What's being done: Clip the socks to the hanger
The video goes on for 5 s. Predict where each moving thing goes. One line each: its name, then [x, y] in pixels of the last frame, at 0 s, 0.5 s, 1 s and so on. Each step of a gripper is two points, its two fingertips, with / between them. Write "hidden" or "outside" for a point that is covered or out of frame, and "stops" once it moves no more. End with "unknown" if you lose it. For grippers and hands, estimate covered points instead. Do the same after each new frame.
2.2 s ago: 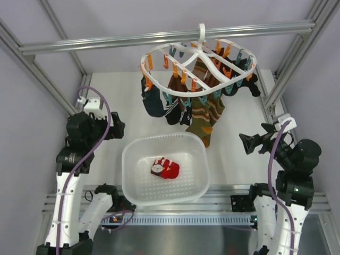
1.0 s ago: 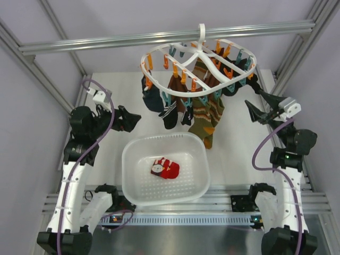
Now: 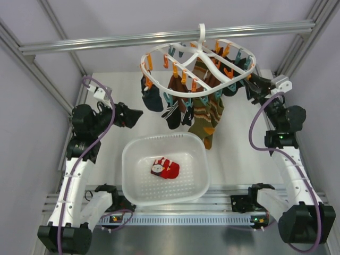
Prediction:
robot's left gripper: [127, 106]/[142, 111] [129, 104]/[143, 110] [129, 104]/[143, 111] [129, 103]/[143, 111] [131, 104]/[144, 114] [144, 100]/[154, 116] [198, 116]/[203, 132] [231, 110]/[234, 115] [235, 90]/[238, 94] [234, 90]/[239, 95] [226, 88]/[231, 93]
robot's right gripper: [244, 77]/[251, 73] [243, 77]/[249, 74] [240, 78]/[246, 75] [240, 78]/[244, 76] [242, 75]/[242, 75] [240, 83]/[240, 82] [237, 86]/[238, 86] stops

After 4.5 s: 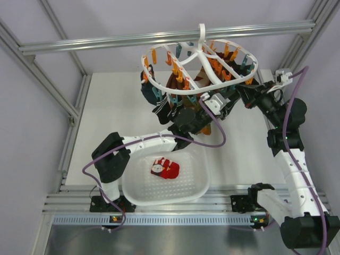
robot's left gripper: [234, 90]/[239, 96] [226, 88]/[231, 93] [230, 86]/[235, 92] [233, 86]/[236, 89] [233, 86]/[235, 89] [233, 86]/[235, 89] [233, 87]/[235, 89] [230, 88]/[238, 97] [231, 84]/[238, 92] [233, 85]/[235, 88] [231, 86]/[238, 94]
robot's right gripper: [237, 85]/[237, 84] [237, 85]/[237, 84] [237, 85]/[237, 84] [236, 85]/[237, 84] [231, 89]/[236, 85] [230, 85]/[235, 81] [232, 82]/[233, 81] [233, 81]/[234, 81] [233, 80]/[233, 80] [230, 82]/[234, 79] [233, 79]/[233, 79]

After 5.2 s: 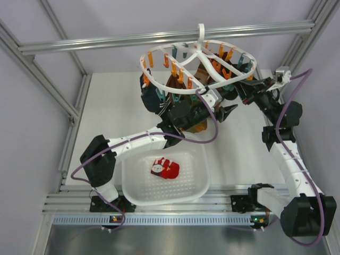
robot's left gripper: [227, 91]/[237, 104] [229, 100]/[234, 109] [231, 91]/[239, 101] [230, 85]/[238, 94] [231, 84]/[239, 92] [231, 84]/[239, 93] [219, 81]/[228, 89] [223, 84]/[231, 92] [221, 84]/[232, 95] [212, 101]/[221, 114] [225, 90]/[234, 105]

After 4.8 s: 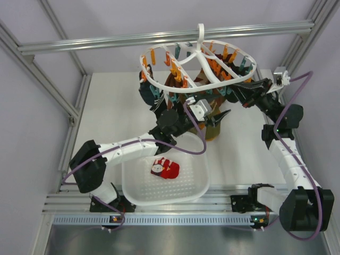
robot's left gripper: [221, 95]/[230, 109] [226, 90]/[235, 104] [229, 89]/[238, 101] [230, 86]/[239, 98] [230, 87]/[238, 98] [228, 88]/[236, 99] [226, 87]/[235, 97] [226, 80]/[233, 87] [227, 82]/[230, 85] stops
robot's right gripper: [229, 83]/[230, 82] [229, 83]/[230, 82] [229, 83]/[230, 82] [231, 81]/[231, 80] [231, 81]/[231, 80] [230, 81]/[231, 81] [230, 82]/[231, 81] [230, 81]/[231, 80] [224, 92]/[234, 79] [234, 86]/[241, 81] [234, 86]/[241, 80]

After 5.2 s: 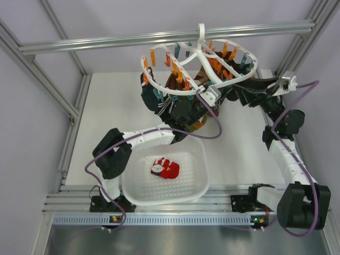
red Santa sock: [165, 168] [165, 168] [165, 168] [165, 168] [165, 168] [165, 168] [164, 165] [166, 165] [169, 166] [174, 164] [183, 152]
red sock: [167, 169] [167, 169] [167, 169] [167, 169] [167, 169] [167, 169] [165, 167] [167, 167] [169, 168] [175, 168] [177, 172]
robot's left gripper: [228, 84]/[231, 86] [228, 83]/[231, 86] [229, 84]/[231, 87] [220, 97]/[228, 109] [184, 117]/[188, 127] [162, 150]/[166, 154] [154, 162]/[162, 164] [158, 162]/[165, 163] [166, 164]/[166, 164] [175, 157]/[175, 157] [178, 142]/[178, 142]
robot's right gripper: [234, 84]/[241, 77] [230, 82]/[237, 75] [230, 78]/[232, 77] [231, 77]/[233, 76] [230, 78]/[232, 77] [231, 78]/[233, 76] stops

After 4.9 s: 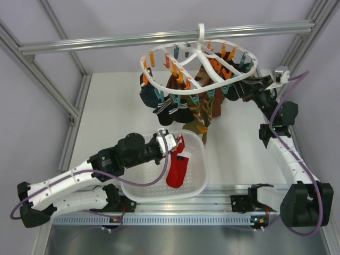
red Santa sock: [175, 156] [207, 138] [231, 125] [229, 115] [226, 104] [225, 101] [226, 99] [225, 98] [225, 100] [225, 101] [228, 104]
robot's left gripper: [176, 146]/[176, 146] [203, 125]/[203, 125] [233, 119]/[233, 119] [230, 108]/[230, 108] [225, 98]/[225, 98] [224, 93]/[224, 93] [226, 90]/[226, 90] [226, 88]/[226, 88] [228, 89]/[228, 89] [228, 88]/[228, 88] [226, 93]/[227, 94]

